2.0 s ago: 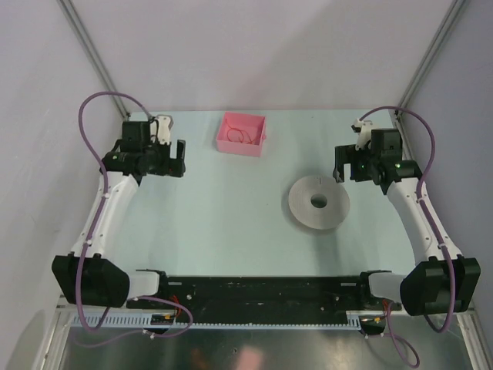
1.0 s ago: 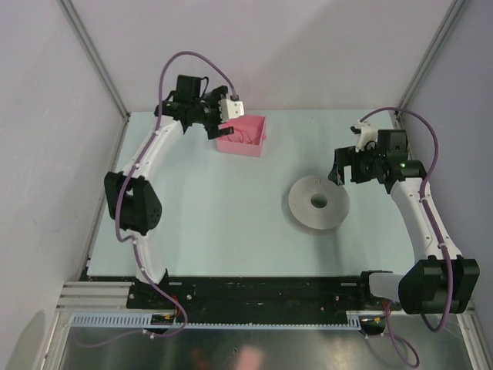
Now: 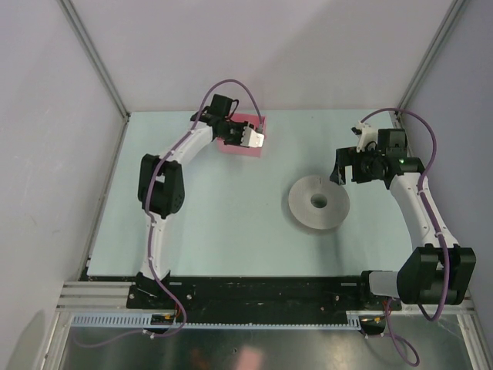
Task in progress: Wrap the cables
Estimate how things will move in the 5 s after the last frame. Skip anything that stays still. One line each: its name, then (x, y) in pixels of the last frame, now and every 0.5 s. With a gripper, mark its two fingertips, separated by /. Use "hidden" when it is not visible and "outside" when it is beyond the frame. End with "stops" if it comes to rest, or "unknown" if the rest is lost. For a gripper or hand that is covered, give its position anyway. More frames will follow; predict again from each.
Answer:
thin orange cable: hidden hidden hidden hidden hidden hidden (240, 131) (245, 112) (226, 95) (214, 85) (199, 93)
robot's left gripper: (246, 135)/(245, 142) (245, 136)/(243, 143) (245, 134)/(244, 143) (246, 139)/(244, 147) (244, 140)/(243, 145) (243, 142)/(242, 144) (243, 135)/(243, 135) (238, 90)/(238, 90) (219, 50)/(219, 50) (197, 33)/(197, 33) (187, 32)/(187, 32)
robot's right gripper: (331, 178)/(354, 174) (331, 179)/(354, 175) (331, 179)/(354, 175) (330, 180)/(353, 176) (330, 180)/(353, 176) (331, 180)/(353, 176) (331, 180)/(354, 176) (332, 177)/(355, 172) (327, 170)/(349, 158) (322, 192)/(333, 183) (314, 204)/(314, 204)

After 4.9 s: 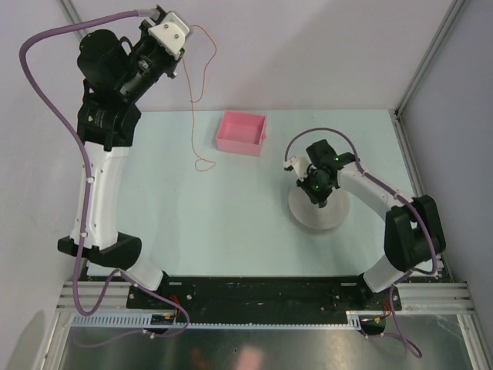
thin orange cable: (199, 94) (203, 84) (198, 104) (198, 98) (201, 91) (248, 98) (282, 117) (326, 173) (327, 171) (339, 174) (343, 178)
white plastic spool: (319, 203) (312, 206) (261, 222) (245, 218) stops
robot's left gripper: (187, 30)/(187, 30) (182, 37)/(182, 37) (183, 52)/(183, 52) (179, 54)/(179, 54) (187, 40)/(187, 40) (232, 48)/(232, 48) (271, 58)/(271, 58) (277, 94)/(294, 112) (271, 150)/(278, 178) (304, 179)/(307, 204) (317, 188)/(320, 204)
robot's right gripper: (314, 202)/(314, 202) (310, 207)/(310, 207) (255, 225)/(256, 225) (244, 211)/(245, 210) (254, 168)/(268, 147) (252, 159)/(265, 136) (263, 152)/(264, 152) (301, 146)/(301, 146) (315, 138)/(315, 138) (321, 138)/(321, 138) (320, 140)/(320, 140)

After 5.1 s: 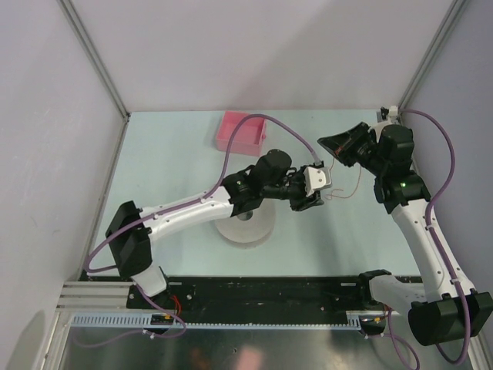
thin orange cable: (344, 179) (342, 178) (336, 188) (322, 197) (313, 201) (307, 201) (311, 199) (312, 199) (312, 201) (309, 203) (308, 204)
robot's left gripper: (321, 190)/(324, 202) (326, 193)/(326, 193) (306, 167)/(306, 167) (300, 155)/(300, 155) (301, 154)/(301, 154) (297, 151)/(297, 151) (295, 147)/(295, 147) (277, 142)/(280, 148) (266, 151)/(271, 162) (273, 174)/(276, 180) (274, 182)/(274, 182)
robot's right gripper: (320, 140)/(320, 140) (321, 141)/(321, 141) (342, 167)/(342, 167) (323, 172)/(340, 171) (287, 180)/(298, 160) (285, 174)/(297, 156) (277, 175)/(287, 157) (285, 164)/(285, 164) (282, 186)/(282, 186) (282, 191)/(282, 191) (280, 198)/(286, 178)

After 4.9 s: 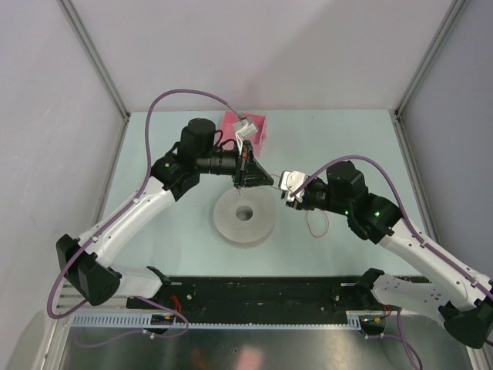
thin orange cable: (308, 203) (308, 205) (308, 204) (308, 203) (308, 203) (310, 201) (314, 198) (318, 196) (317, 197) (316, 198) (313, 206)
white plastic spool: (244, 216) (244, 216) (244, 216) (244, 216) (244, 216) (244, 216) (244, 216) (244, 216) (245, 216) (250, 215) (256, 214)
robot's left gripper: (274, 182)/(274, 182) (273, 182)/(273, 182) (271, 178)/(271, 178) (269, 178)/(269, 178) (268, 176)/(268, 176) (265, 175)/(267, 176) (211, 162)/(228, 167) (209, 191)/(222, 194) (224, 210)/(229, 208) (233, 204)/(233, 204) (243, 221)/(243, 221)
robot's right gripper: (281, 195)/(284, 183) (269, 196)/(280, 164) (268, 187)/(272, 173) (269, 182)/(272, 173) (267, 184)/(271, 172) (269, 176)/(269, 176) (303, 162)/(303, 162) (318, 170)/(318, 170) (315, 172)/(315, 172) (312, 168)/(312, 168) (286, 191)/(286, 191)

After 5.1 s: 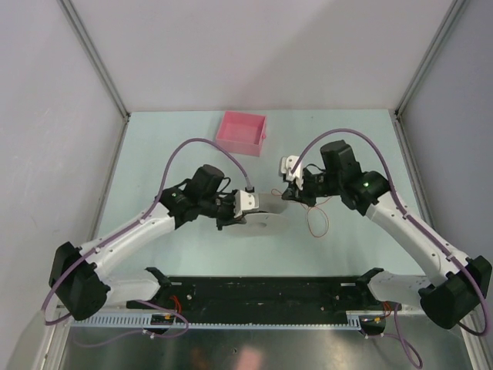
thin orange cable: (312, 208) (309, 209) (307, 209) (304, 209) stops
robot's left gripper: (245, 221)/(245, 221) (232, 190)/(239, 218) (224, 167)/(233, 191) (243, 186)/(244, 207) (252, 190)/(252, 205) (253, 192)/(252, 200) (253, 195)/(253, 195) (255, 195)/(255, 195) (256, 196)/(256, 196) (255, 195)/(255, 195) (256, 191)/(256, 203)
robot's right gripper: (282, 197)/(282, 197) (274, 199)/(274, 199) (264, 196)/(264, 196) (263, 198)/(263, 198) (257, 198)/(257, 198) (255, 196)/(255, 196) (255, 197)/(255, 197) (266, 197)/(270, 186) (262, 201)/(266, 186) (261, 196)/(261, 196) (261, 196)/(261, 196)

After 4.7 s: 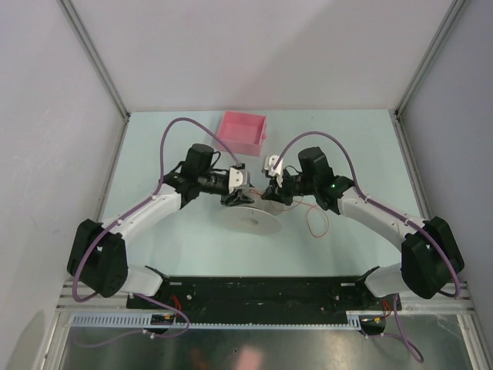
thin orange cable: (303, 209) (303, 209) (303, 209) (303, 207) (303, 203) (302, 203) (301, 200) (299, 199) (296, 196) (289, 191) (285, 190)
white plastic spool: (253, 211) (252, 212) (250, 212) (246, 207) (235, 195) (233, 194) (230, 194) (228, 192) (226, 176) (223, 153) (222, 146)
robot's left gripper: (255, 190)/(255, 202) (258, 193)/(258, 200) (259, 197)/(259, 197) (254, 194)/(254, 194) (239, 179)/(239, 179) (237, 177)/(237, 177) (234, 177)/(234, 177) (230, 178)/(230, 178) (228, 161)/(228, 161) (218, 126)/(218, 126) (211, 119)/(211, 119)
robot's right gripper: (261, 196)/(261, 196) (259, 197)/(259, 197) (259, 197)/(259, 197) (262, 199)/(266, 182) (288, 184)/(299, 164) (275, 198)/(276, 172) (282, 190)/(282, 190) (291, 182)/(291, 182) (290, 193)/(290, 171) (285, 184)/(295, 162) (269, 199)/(275, 180)

